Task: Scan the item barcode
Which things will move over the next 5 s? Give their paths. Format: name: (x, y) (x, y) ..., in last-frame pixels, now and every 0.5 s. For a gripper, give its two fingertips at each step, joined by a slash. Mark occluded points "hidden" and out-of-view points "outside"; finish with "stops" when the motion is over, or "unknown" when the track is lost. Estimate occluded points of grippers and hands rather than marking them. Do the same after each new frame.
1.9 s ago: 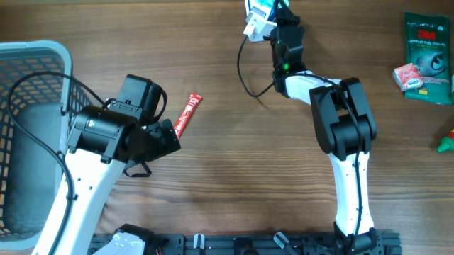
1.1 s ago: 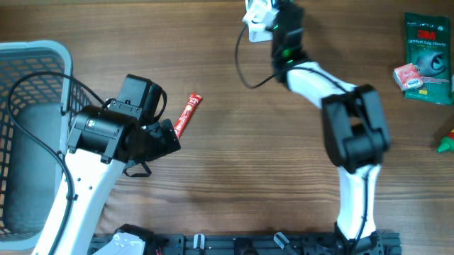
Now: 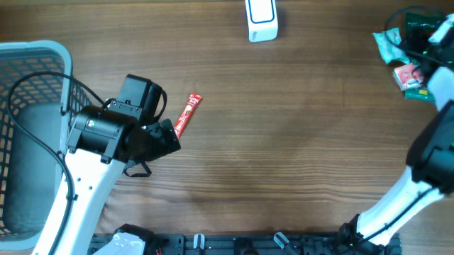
red stick sachet: (187, 116) (187, 116) (187, 116) (187, 116) (191, 119) (207, 126) (221, 128) (225, 130) (236, 139) (242, 148) (235, 139)
robot's right gripper: (408, 32)/(437, 46) (325, 50)/(341, 70) (196, 91)/(220, 99) (178, 106)/(189, 112) (177, 116)/(185, 119) (224, 127)/(232, 127) (212, 124)/(230, 120) (222, 133)/(225, 132) (241, 133)/(242, 133) (244, 157)/(244, 157) (234, 143)/(234, 143)

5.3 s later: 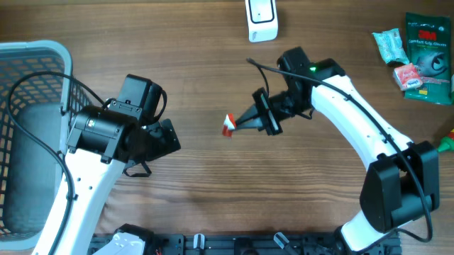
red stick sachet: (229, 125) (237, 120) (246, 116) (252, 100) (250, 69) (245, 38) (251, 29) (333, 46) (396, 68) (416, 87) (424, 95)
robot's right gripper: (230, 129)/(230, 129) (237, 117)/(237, 117) (250, 111)/(250, 111) (255, 115)/(255, 115) (259, 58)/(259, 58) (253, 30)/(253, 30) (243, 28)/(243, 28) (324, 31)/(324, 31) (429, 87)/(429, 88) (426, 59)/outside (403, 62)/(443, 78)

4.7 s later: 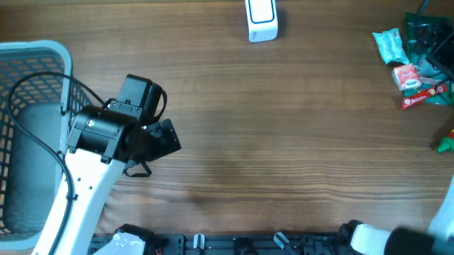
robot's left gripper: (129, 159)/(169, 143) (129, 159)/(169, 143) (129, 159)/(169, 143) (129, 159)/(169, 143) (129, 159)/(169, 143) (129, 159)/(169, 143) (129, 159)/(169, 143) (127, 157)/(167, 143) (112, 71)/(160, 72) (115, 121)/(153, 123) (117, 135)/(151, 129)
robot's right gripper: (421, 33)/outside (400, 79)/(440, 95) (386, 84)/(438, 84) (346, 122)/(398, 104) (339, 133)/(388, 119) (335, 126)/(373, 124) (331, 130)/(368, 130) stops

